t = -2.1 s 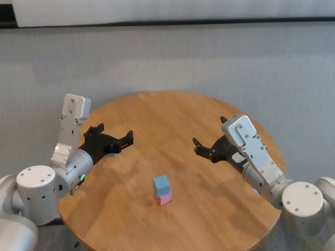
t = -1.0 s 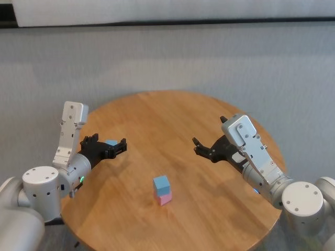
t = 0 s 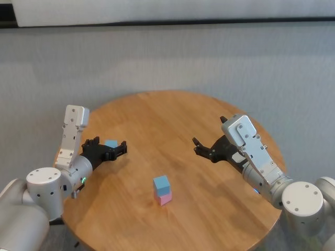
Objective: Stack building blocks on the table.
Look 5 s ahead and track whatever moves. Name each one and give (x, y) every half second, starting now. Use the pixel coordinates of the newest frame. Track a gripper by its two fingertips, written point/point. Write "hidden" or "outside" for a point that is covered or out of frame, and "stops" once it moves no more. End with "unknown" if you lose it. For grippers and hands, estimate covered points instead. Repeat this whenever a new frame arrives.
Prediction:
light blue block: (110, 148) (110, 148) (110, 148) (110, 148) (110, 148) (110, 148) (113, 151) (116, 144) (128, 142) (143, 150) (153, 160)
robot's left gripper: (98, 137)/(123, 141) (99, 139)/(124, 143) (99, 140)/(124, 144) (101, 140)/(122, 143) (105, 140)/(118, 143) (107, 141)/(117, 143) (108, 141)/(118, 144) (113, 135)/(123, 140) (127, 131)/(136, 138) (145, 139)/(153, 147) (161, 155)/(167, 165)

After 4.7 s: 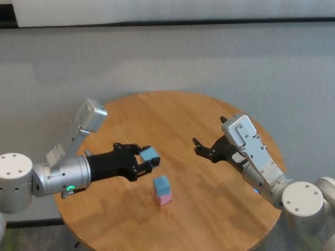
light blue block: (150, 156) (155, 163) (159, 170) (162, 173) (163, 173) (163, 174) (164, 174) (164, 175) stops
robot's left gripper: (152, 146)/(159, 154) (164, 160)/(171, 169) (166, 163)/(172, 172) (165, 163)/(172, 173) (166, 164)/(172, 173) (167, 165)/(173, 174) (167, 165)/(174, 174) (167, 165)/(173, 174) (167, 167)/(173, 177) (167, 167)/(174, 178) (167, 162)/(178, 179)

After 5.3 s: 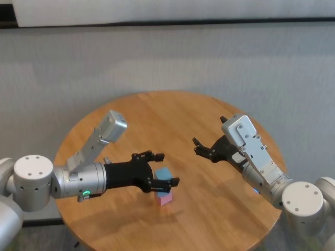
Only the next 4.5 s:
robot's left gripper: (166, 155)/(179, 175) (154, 132)/(172, 151) (133, 111)/(156, 126) (125, 111)/(151, 122) (120, 112)/(146, 121) (122, 117)/(148, 126) (117, 120)/(143, 128) (117, 121)/(143, 128) (126, 112)/(152, 122) (135, 108)/(160, 120)
robot's right gripper: (193, 142)/(218, 122) (193, 142)/(218, 122) (187, 137)/(212, 116) (176, 130)/(201, 108) (171, 130)/(197, 108) (168, 130)/(193, 108) (166, 125)/(191, 102) (168, 123)/(193, 101) (174, 129)/(200, 108) (181, 135)/(207, 114)

